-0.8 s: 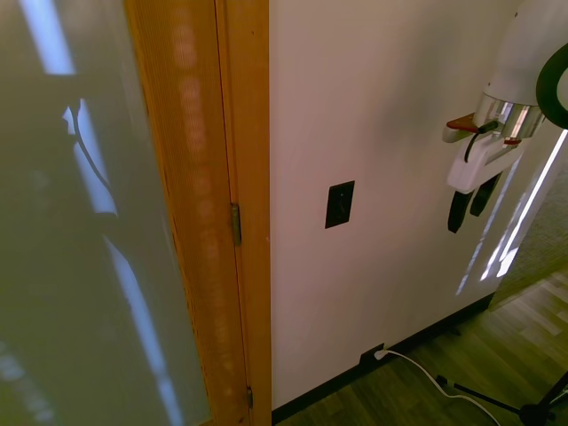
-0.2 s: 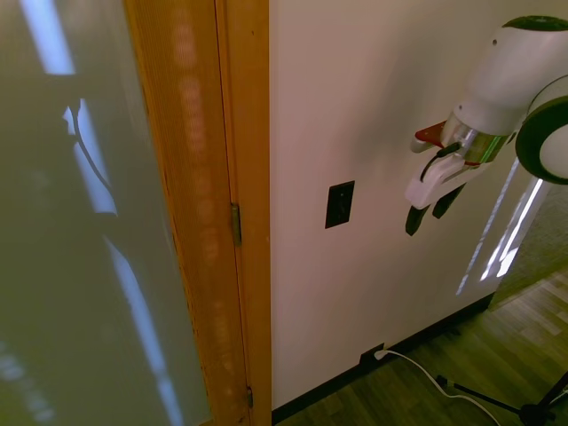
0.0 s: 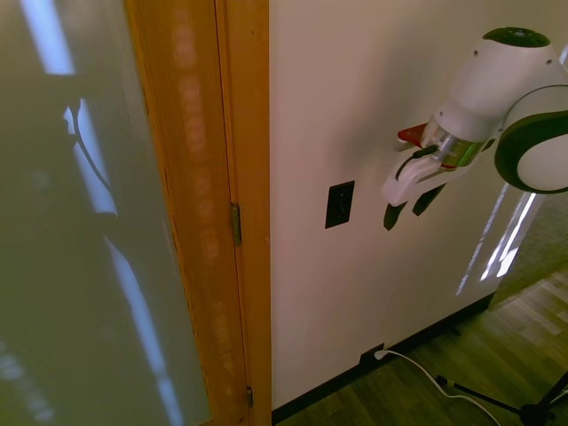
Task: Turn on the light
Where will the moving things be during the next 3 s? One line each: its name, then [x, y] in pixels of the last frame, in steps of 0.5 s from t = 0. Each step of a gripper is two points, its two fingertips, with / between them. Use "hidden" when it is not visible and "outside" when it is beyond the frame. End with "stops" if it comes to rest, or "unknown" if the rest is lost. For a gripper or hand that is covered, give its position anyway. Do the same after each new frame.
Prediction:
white gripper with black fingers: [388, 230]/[416, 215] [364, 226]/[393, 214] [339, 223]/[369, 212] [334, 222]/[360, 214] [339, 219]/[351, 215] [344, 209]/[349, 207] [349, 195]/[353, 193]

